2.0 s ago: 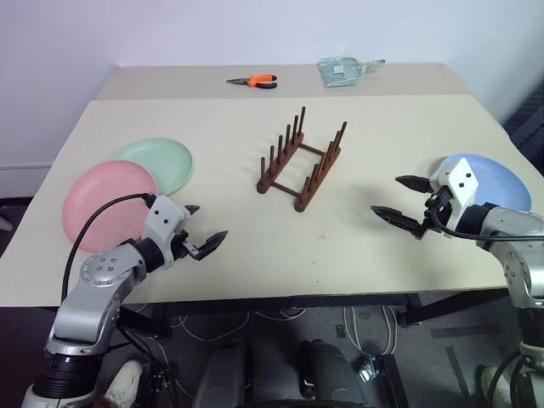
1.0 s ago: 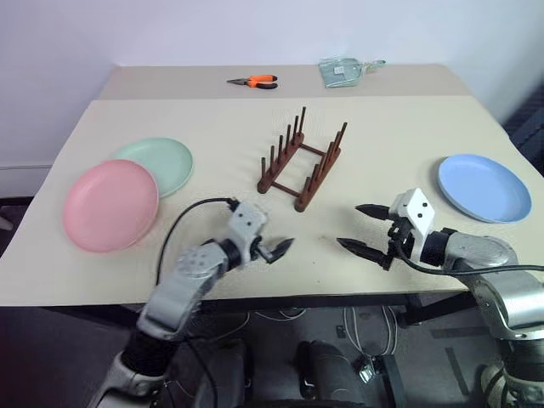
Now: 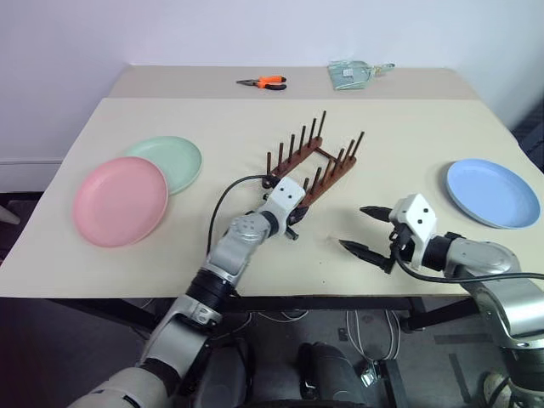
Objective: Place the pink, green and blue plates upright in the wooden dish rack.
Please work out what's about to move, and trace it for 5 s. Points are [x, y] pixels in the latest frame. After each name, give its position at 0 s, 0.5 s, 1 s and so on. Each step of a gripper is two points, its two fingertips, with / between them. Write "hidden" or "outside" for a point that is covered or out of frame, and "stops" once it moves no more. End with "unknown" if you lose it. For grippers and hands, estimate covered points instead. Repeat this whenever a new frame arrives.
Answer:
wooden dish rack: [313, 166] [327, 180] [341, 194] [347, 195] [341, 183] [340, 178] [343, 178] [342, 178] stops
pink plate: [120, 201] [120, 201] [120, 201] [119, 202] [114, 205] [114, 206] [123, 206] [166, 185] [246, 131] [288, 105] [352, 84]
green plate: [159, 166] [159, 166] [159, 166] [158, 166] [153, 168] [152, 168] [153, 165] [149, 163] [144, 167] [138, 167] [140, 168]
blue plate: [493, 193] [493, 193] [493, 193] [492, 192] [487, 189] [485, 188] [487, 190] [487, 190] [486, 189] stops
left gripper: [308, 207]/[291, 196] [310, 224]/[298, 213] [312, 241]/[305, 231] [306, 233]/[296, 223] [265, 195]/[239, 177] [102, 187]/[82, 186] [86, 227]/[81, 234] [125, 201]/[122, 205] [194, 130]/[192, 135] [204, 87]/[200, 92] [189, 107]/[176, 105]
right gripper: [338, 241]/[360, 208] [354, 240]/[370, 218] [369, 239]/[381, 227] [368, 234]/[379, 224] [343, 237]/[361, 208] [317, 235]/[330, 197] [308, 245]/[319, 207] [303, 225]/[312, 205] [292, 163]/[293, 186] [295, 144]/[298, 151] [351, 115]/[356, 120]

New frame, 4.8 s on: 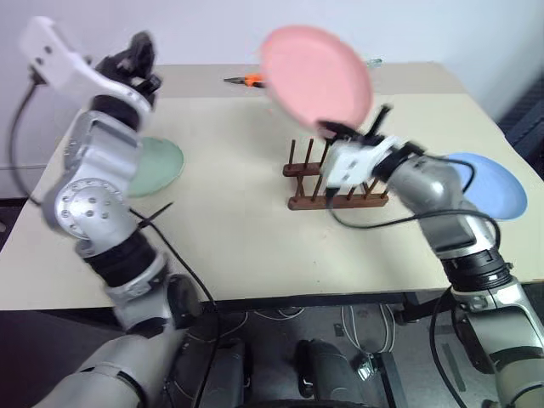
pink plate: [316, 82] [406, 88] [400, 118] [397, 143] [399, 145] [398, 146] [395, 146] stops
green plate: [139, 167] [140, 168] [141, 169] [142, 169] [143, 167] [157, 166] [216, 118] [268, 93] [302, 70] [347, 72] [362, 107]
left gripper: [146, 32]/[136, 37] [252, 220]/[237, 207] [258, 223]/[243, 208] [266, 224]/[243, 203] [155, 196]/[145, 194] [122, 181]/[119, 186] [172, 127]/[169, 131] [218, 96]/[215, 100] [199, 79]/[182, 84] [233, 143]/[212, 137] [271, 202]/[256, 186]
right gripper: [317, 122]/[320, 129] [402, 105]/[410, 105] [395, 116]/[416, 112] [407, 100]/[441, 94] [312, 157]/[337, 122] [271, 200]/[289, 155] [280, 168]/[282, 178] [292, 135]/[291, 157] [312, 116]/[310, 123] [342, 118]/[344, 120] [351, 142]/[359, 141]

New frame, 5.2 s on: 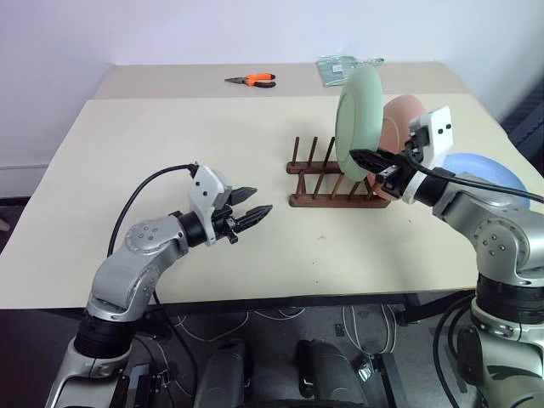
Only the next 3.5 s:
green plate: [359, 122] [358, 148] stops
blue plate: [482, 187] [482, 187] [482, 187] [487, 187] [513, 126] [350, 43] [312, 108] [314, 145]
left gripper: [273, 206]/[258, 190] [274, 207]/[258, 190] [288, 219]/[275, 201] [298, 221]/[284, 201] [293, 218]/[278, 200] [272, 206]/[258, 190] stops
right gripper: [349, 152]/[357, 151] [356, 145]/[383, 116] [450, 209]/[481, 177] [444, 189]/[439, 199] [469, 141]/[466, 149] [354, 17]/[364, 15] [309, 88]/[316, 86] [305, 99]/[314, 97]

